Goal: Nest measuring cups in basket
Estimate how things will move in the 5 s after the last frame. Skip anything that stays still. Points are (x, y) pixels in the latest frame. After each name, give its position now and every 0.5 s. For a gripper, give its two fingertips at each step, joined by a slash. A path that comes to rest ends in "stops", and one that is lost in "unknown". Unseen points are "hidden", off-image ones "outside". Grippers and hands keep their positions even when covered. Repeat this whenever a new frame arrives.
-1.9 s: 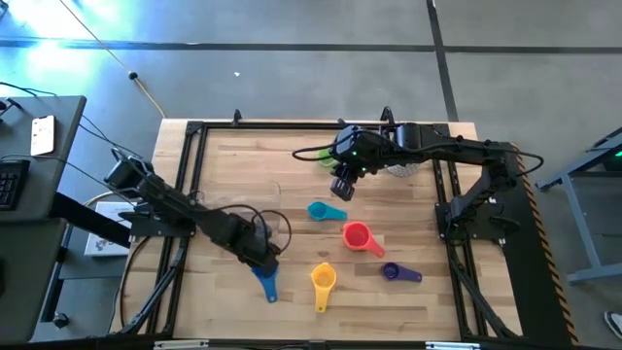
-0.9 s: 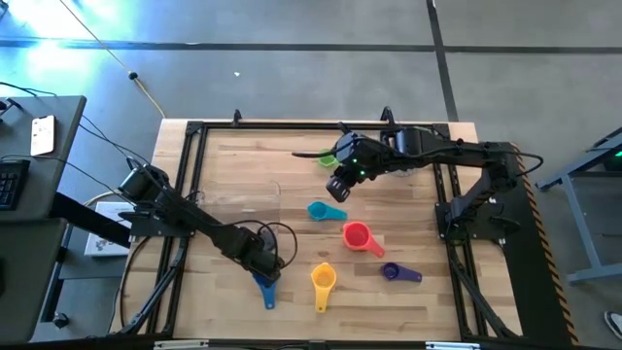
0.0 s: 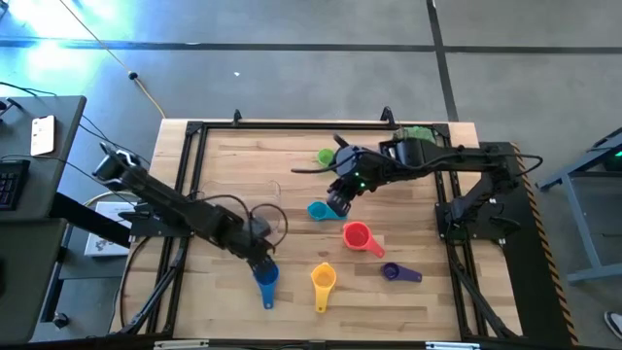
blue measuring cup: (266, 281) (266, 281) (266, 281) (266, 281) (266, 281) (267, 281) (274, 282) (287, 280) (312, 258) (337, 237) (361, 224)
robot's left gripper: (261, 252)/(265, 257) (256, 225)/(258, 231) (239, 210)/(240, 216) (233, 207)/(234, 213) (233, 207)/(234, 213) (233, 205)/(234, 211) (233, 205)/(234, 211) (234, 204)/(235, 210) (234, 204)/(235, 210) (234, 202)/(235, 208) (234, 195)/(237, 199)
robot's right gripper: (329, 192)/(331, 189) (316, 207)/(321, 200) (290, 234)/(298, 229) (273, 254)/(280, 248) (271, 267)/(278, 261) (274, 270)/(281, 265) (278, 270)/(278, 269) (286, 262)/(286, 261) (296, 236)/(296, 236) (326, 211)/(326, 211) (353, 208)/(353, 208)

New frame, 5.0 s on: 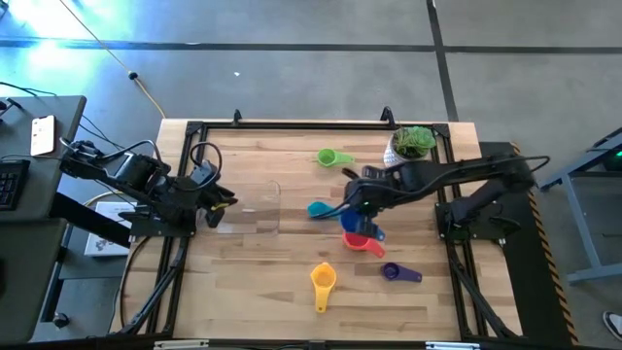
blue measuring cup: (361, 224) (366, 232) (365, 235) stops
robot's left gripper: (234, 195)/(237, 199) (235, 193)/(238, 197) (235, 190)/(238, 194) (235, 190)/(238, 194) (235, 190)/(238, 194) (235, 190)/(238, 194) (236, 191)/(239, 195) (264, 205)/(268, 209) (294, 233)/(297, 237) (306, 248)/(310, 253) (313, 258)/(316, 263)
robot's right gripper: (353, 208)/(353, 208) (360, 219)/(360, 219) (358, 222)/(358, 222) (358, 221)/(358, 221) (358, 223)/(358, 223) (358, 224)/(359, 221) (357, 223)/(359, 219) (344, 204)/(346, 200) (344, 196)/(347, 193) (345, 199)/(349, 196) (348, 200)/(352, 197)

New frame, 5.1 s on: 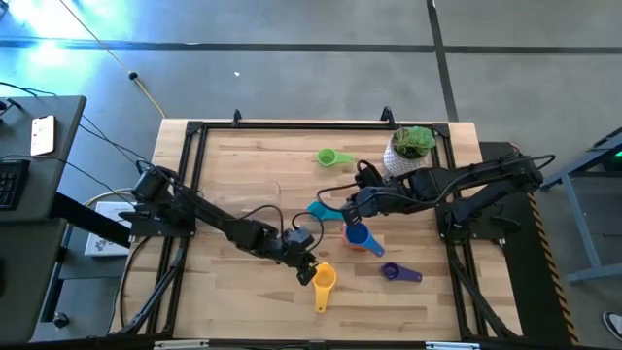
yellow measuring cup: (323, 285) (323, 285) (322, 284) (321, 280) (322, 272) (327, 251) (332, 233) (334, 226) (336, 218) (338, 212) (339, 211)
robot's left gripper: (315, 260)/(318, 264) (316, 263)/(319, 268) (314, 264)/(317, 269) (316, 265)/(316, 266) (319, 259)/(319, 259) (323, 236)/(323, 236) (326, 219)/(326, 219) (329, 213)/(329, 213) (331, 199)/(331, 199) (334, 194)/(334, 195) (335, 194)/(335, 194)
robot's right gripper: (348, 200)/(351, 197) (348, 201)/(352, 198) (349, 201)/(352, 198) (349, 201)/(352, 198) (349, 212)/(353, 209) (357, 209)/(361, 207) (358, 203)/(362, 201) (352, 198)/(359, 193) (346, 201)/(353, 197) (345, 200)/(351, 196) (348, 196)/(349, 196)

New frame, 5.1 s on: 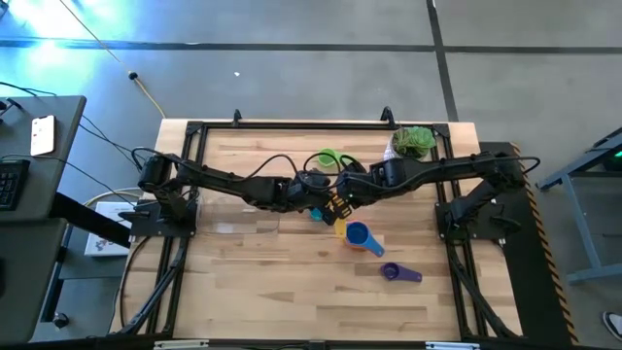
yellow measuring cup: (339, 211) (343, 213) (346, 216) (351, 218) (358, 220) (374, 209) (376, 219) (372, 231) (369, 234) (365, 238) (363, 239)
robot's left gripper: (335, 194)/(335, 194) (334, 195)/(338, 200) (335, 199)/(339, 205) (335, 199)/(339, 206) (334, 201)/(339, 208) (332, 191)/(336, 198) (326, 180)/(330, 187) stops
robot's right gripper: (348, 196)/(349, 196) (350, 198)/(350, 198) (351, 200)/(351, 200) (353, 202)/(353, 202) (361, 202)/(361, 202) (377, 189)/(377, 189) (379, 203)/(379, 203) (365, 221)/(365, 221) (360, 225)/(360, 225) stops

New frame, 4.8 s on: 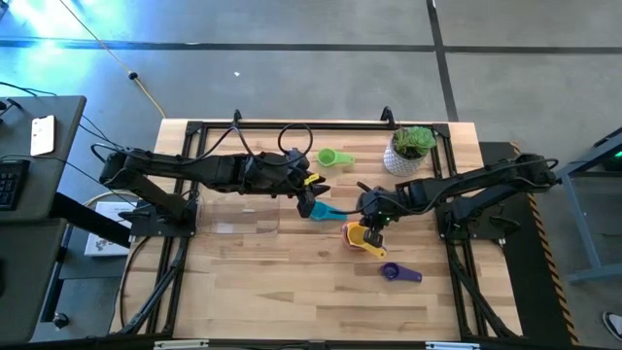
robot's left gripper: (325, 180)/(329, 187) (324, 181)/(328, 187) (322, 181)/(326, 188) (305, 175)/(309, 182) (297, 176)/(301, 183) (294, 177)/(297, 185) (292, 178)/(295, 186) (300, 193)/(301, 202) (310, 210)/(311, 218) (321, 221)/(322, 229) (314, 216)/(315, 225)
robot's right gripper: (360, 225)/(360, 223) (361, 233)/(362, 230) (361, 258)/(363, 255) (351, 276)/(353, 274) (358, 265)/(361, 262) (363, 257)/(367, 255) (359, 253)/(363, 251) (374, 232)/(379, 229) (389, 205)/(393, 202) (396, 194)/(400, 191) (389, 202)/(393, 199)

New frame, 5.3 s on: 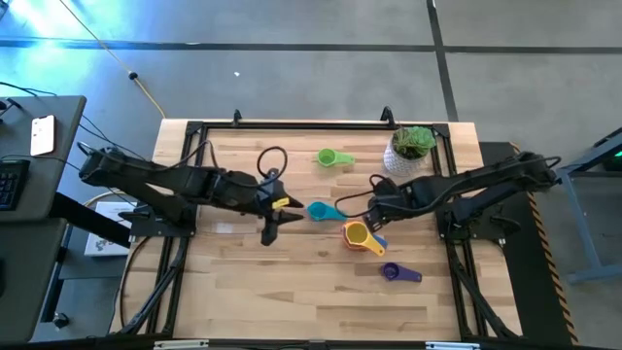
blue measuring cup: (364, 235) (364, 235) (357, 241) (351, 244) (345, 246) (342, 247) (342, 247) (342, 247) hidden hidden hidden
yellow measuring cup: (363, 237) (363, 237) (355, 243) (348, 245) (342, 248) stops
red measuring cup: (362, 238) (362, 238) (354, 243) (347, 245) (341, 248) stops
robot's left gripper: (304, 207)/(304, 216) (296, 203)/(297, 212) (294, 202)/(295, 211) (293, 211)/(294, 221) (311, 241)/(310, 250) (331, 264)/(330, 273) (341, 271)/(339, 280) (343, 270)/(342, 279) (344, 265)/(344, 274) (343, 266)/(342, 274) (325, 243)/(325, 252)
robot's right gripper: (378, 213)/(382, 211) (372, 222)/(376, 220) (361, 234)/(364, 233) (346, 238)/(349, 236) (357, 239)/(361, 237) (363, 234)/(366, 230) (362, 242)/(365, 240) (359, 245)/(362, 243) (353, 254)/(357, 252) (353, 254)/(356, 251) (358, 240)/(361, 238)

